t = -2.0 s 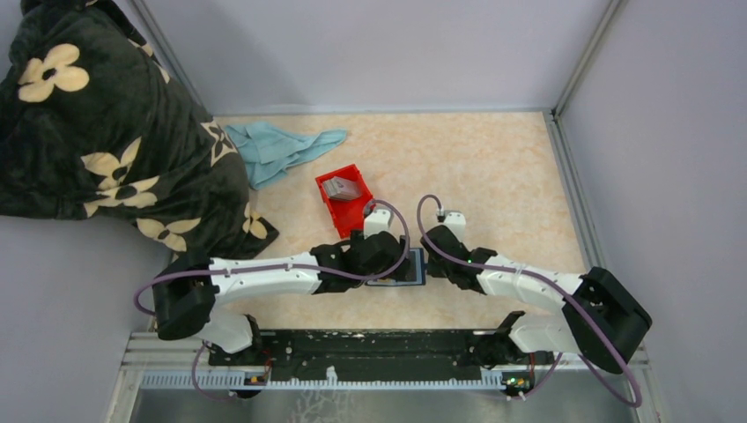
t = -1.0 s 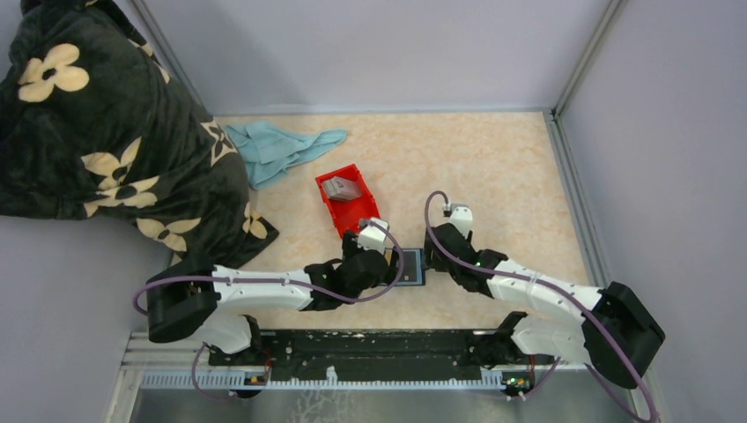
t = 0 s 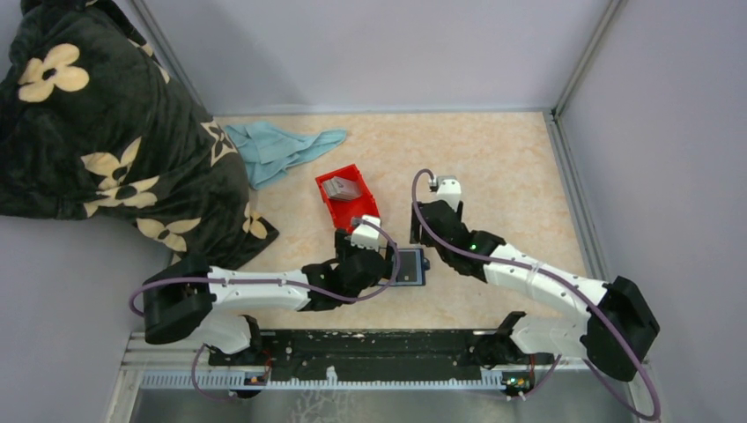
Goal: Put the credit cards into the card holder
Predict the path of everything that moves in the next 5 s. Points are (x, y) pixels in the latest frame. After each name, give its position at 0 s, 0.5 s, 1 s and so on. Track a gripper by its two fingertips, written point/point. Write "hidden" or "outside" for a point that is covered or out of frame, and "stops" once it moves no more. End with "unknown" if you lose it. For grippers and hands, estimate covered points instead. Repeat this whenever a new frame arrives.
robot's left gripper: (358, 243)/(390, 251) (353, 244)/(386, 251) (342, 250)/(374, 252) (323, 242)/(353, 235) (310, 242)/(336, 230) (303, 250)/(325, 236) (307, 250)/(328, 235) stops
robot's right gripper: (414, 225)/(438, 224) (395, 211)/(418, 208) (377, 203)/(399, 198) (350, 197)/(371, 191) (333, 195)/(351, 188) (334, 192)/(351, 186) (329, 188)/(344, 183) (329, 188)/(341, 185) (331, 186)/(335, 185) stops

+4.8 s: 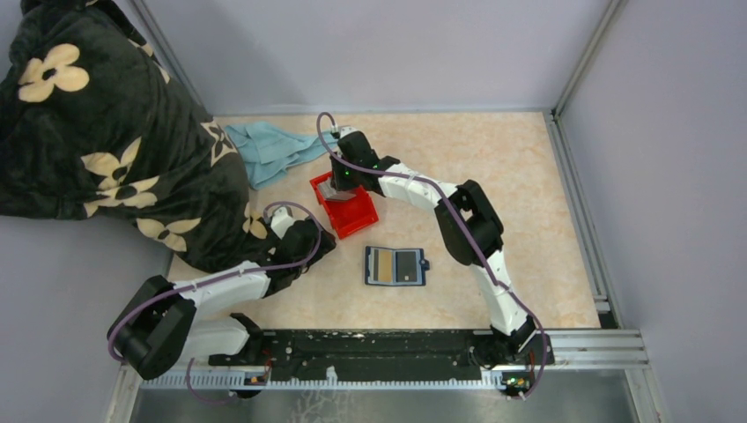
robot's left gripper: (311, 250)/(331, 235) (311, 250)/(332, 235) (311, 250)/(332, 235) (312, 250)/(332, 235) (311, 250)/(331, 235) (311, 250)/(332, 236) (310, 250)/(331, 235) (324, 226)/(344, 209) (355, 220)/(373, 202) (377, 231)/(391, 211) (386, 239)/(394, 226)
robot's right gripper: (331, 186)/(334, 185) (330, 187)/(335, 186) (331, 187)/(335, 186) (333, 188)/(336, 187) (338, 184)/(341, 184) (350, 183)/(352, 182) (353, 185)/(354, 184) (371, 195)/(372, 195) (398, 226)/(398, 226) (392, 238)/(392, 237) (390, 240)/(390, 240)

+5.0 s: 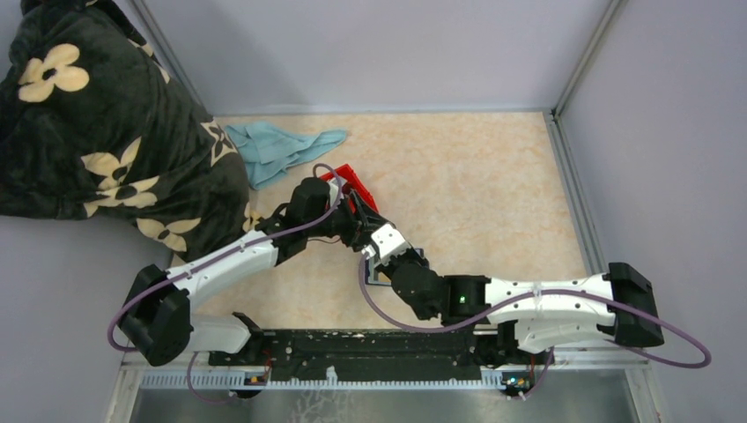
silver credit card: hidden (396, 238) (395, 229) (404, 214) (406, 212) (404, 215) (404, 216) (404, 219) (404, 221) (407, 231) (409, 249)
robot's left gripper: (387, 239)/(394, 226) (393, 239)/(393, 239) (394, 229)/(394, 229) (403, 210)/(403, 210) (405, 210)/(405, 210) (404, 210)/(404, 210) (402, 213)/(402, 213) (404, 217)/(404, 217) (403, 220)/(403, 220) (382, 226)/(387, 221) (380, 247)/(386, 245)
robot's right gripper: (389, 240)/(389, 240) (391, 248)/(391, 248) (400, 250)/(420, 243) (439, 220)/(452, 223) (421, 215)/(429, 218) (418, 220)/(425, 222) (417, 220)/(423, 222) (409, 219)/(414, 221) (409, 219)/(409, 219) (413, 222)/(414, 222) (413, 245)/(413, 245)

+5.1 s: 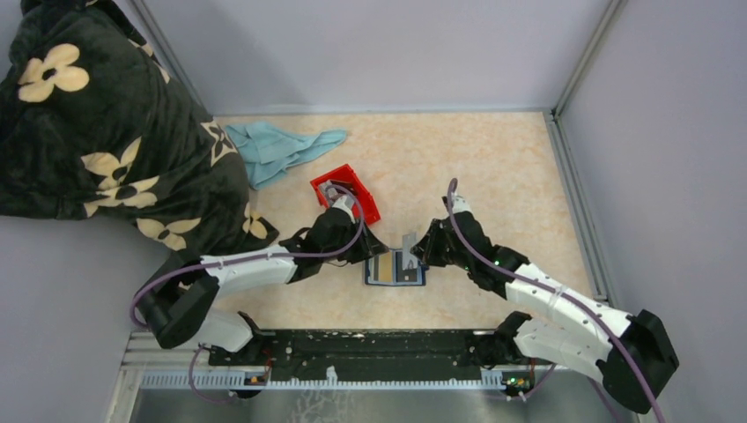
silver credit card: (410, 251) (410, 262) (418, 261) (425, 259) (428, 261) (428, 262) (429, 264) (429, 266) (427, 265) (423, 261) (408, 258)
robot's left gripper: (380, 250)/(387, 248) (373, 263)/(380, 262) (376, 262)/(382, 260) (376, 262)/(382, 260) (377, 262)/(381, 261) (378, 262)/(382, 261) (381, 262)/(385, 261) (384, 262)/(388, 261) (385, 263)/(388, 262) stops
robot's right gripper: (412, 249)/(412, 249) (412, 258)/(412, 258) (421, 258)/(421, 258) (429, 260)/(429, 260) (431, 264)/(431, 264) (430, 263)/(431, 263) (432, 264)/(432, 264) (430, 265)/(431, 265) (427, 263)/(428, 263) (424, 260)/(424, 260) (409, 256)/(410, 256)

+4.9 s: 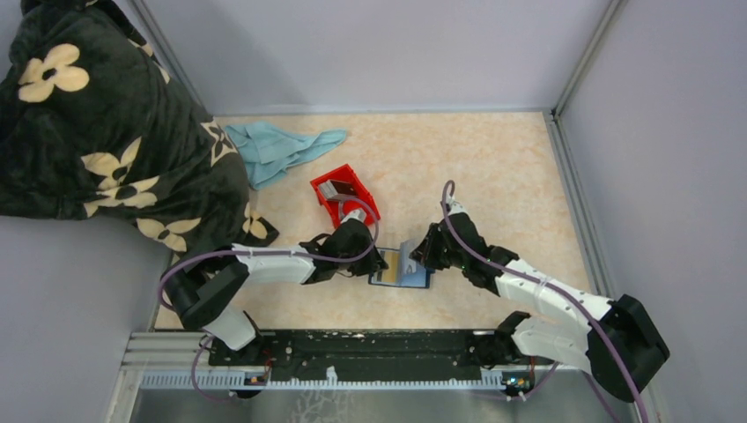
robot's left gripper: (383, 266)/(386, 265) (363, 270)/(366, 269) (361, 267)/(365, 266) (374, 267)/(377, 266) stops

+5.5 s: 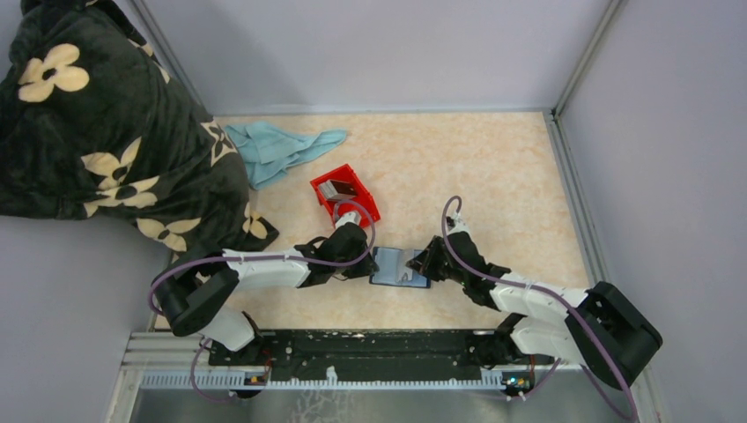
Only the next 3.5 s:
silver credit card: (405, 265) (403, 266) (399, 268) (396, 269) (391, 274) stops
robot's left gripper: (376, 269)/(378, 269) (376, 269)/(378, 269) (376, 269)/(378, 269) (376, 269)/(378, 269) (376, 270)/(379, 269) (375, 274)/(378, 274) (365, 282)/(370, 281) (362, 282)/(366, 281)
robot's right gripper: (408, 263)/(408, 263) (408, 264)/(408, 264) (406, 264)/(407, 264) (402, 266)/(402, 266) (389, 268)/(400, 271) (389, 271)/(403, 273) (381, 270)/(398, 271) (379, 271)/(397, 271)

